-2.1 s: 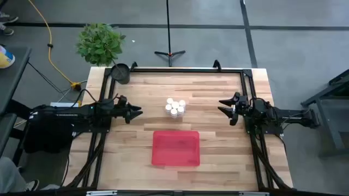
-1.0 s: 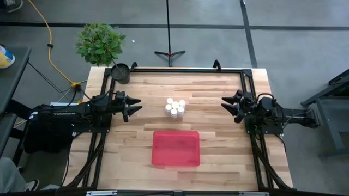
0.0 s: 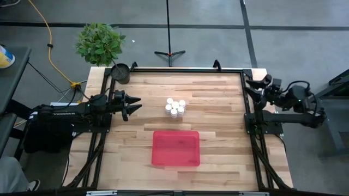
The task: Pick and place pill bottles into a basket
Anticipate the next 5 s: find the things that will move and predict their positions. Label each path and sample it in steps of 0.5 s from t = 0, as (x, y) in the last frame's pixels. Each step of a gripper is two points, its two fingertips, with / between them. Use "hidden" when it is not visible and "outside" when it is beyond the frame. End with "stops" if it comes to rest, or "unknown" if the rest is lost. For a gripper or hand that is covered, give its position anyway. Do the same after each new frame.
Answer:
robot's right gripper: (243, 87)/(245, 81) (239, 82)/(242, 75) (243, 85)/(248, 79) (240, 103)/(243, 97) (226, 100)/(228, 93) (215, 105)/(216, 99) (211, 97)/(215, 93) (210, 90)/(213, 85) (213, 87)/(217, 84) (205, 90)/(207, 86) (195, 93)/(195, 88)

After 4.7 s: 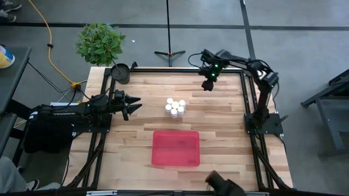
robot's right gripper: (203, 90)/(205, 87) (193, 95)/(191, 89) (186, 103)/(183, 96) (181, 102)/(179, 95) (181, 103)/(181, 94) (184, 106)/(182, 97) (187, 108)/(183, 100) (184, 107)/(180, 99) (183, 107)/(179, 99) stops

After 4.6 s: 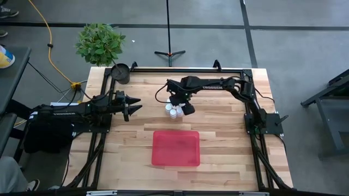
white pill bottle: (182, 105) (182, 105) (182, 105) (181, 101) (181, 96) hidden hidden hidden hidden hidden hidden
robot's right gripper: (182, 109)/(179, 101) (182, 109)/(179, 101) (182, 107)/(179, 102) (184, 103)/(182, 98) (185, 100)/(184, 95) (178, 110)/(178, 105) (177, 128)/(176, 122) (179, 140)/(178, 134) (179, 145)/(179, 139) (184, 140)/(184, 134) (184, 142)/(184, 136)

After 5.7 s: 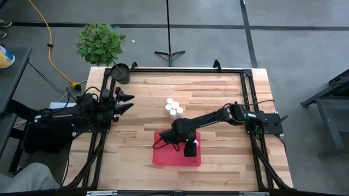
white pill bottle: (195, 143) hidden hidden hidden (187, 140) stops
robot's right gripper: (194, 145)/(194, 139) (185, 143)/(185, 137) (187, 144)/(187, 136) (187, 140)/(187, 131) (177, 121)/(178, 112) (175, 109)/(179, 100) (175, 112)/(180, 103) (177, 112)/(182, 104) (177, 114)/(181, 106) (177, 115)/(181, 107) (177, 117)/(181, 109)

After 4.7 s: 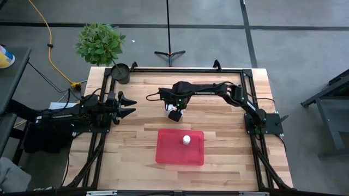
white pill bottle: (180, 112) (180, 112) (181, 112) (181, 112) (182, 109) hidden hidden hidden hidden (194, 148) hidden
robot's right gripper: (177, 116)/(181, 108) (177, 116)/(180, 109) (178, 115)/(180, 111) (181, 116)/(183, 111) (180, 112)/(182, 107) (180, 112)/(182, 107) (177, 116)/(178, 110) (175, 134)/(175, 128) (185, 148)/(186, 142) (194, 152)/(194, 146) (183, 150)/(184, 144)

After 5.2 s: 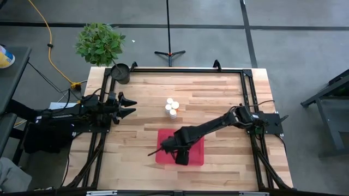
robot's right gripper: (182, 152)/(183, 146) (182, 154)/(184, 147) (182, 155)/(185, 147) (181, 148)/(183, 140) (172, 126)/(176, 117) (166, 114)/(172, 106) (168, 117)/(176, 109) (168, 114)/(176, 108) (167, 116)/(176, 110) (167, 119)/(176, 113) (166, 118)/(174, 112)

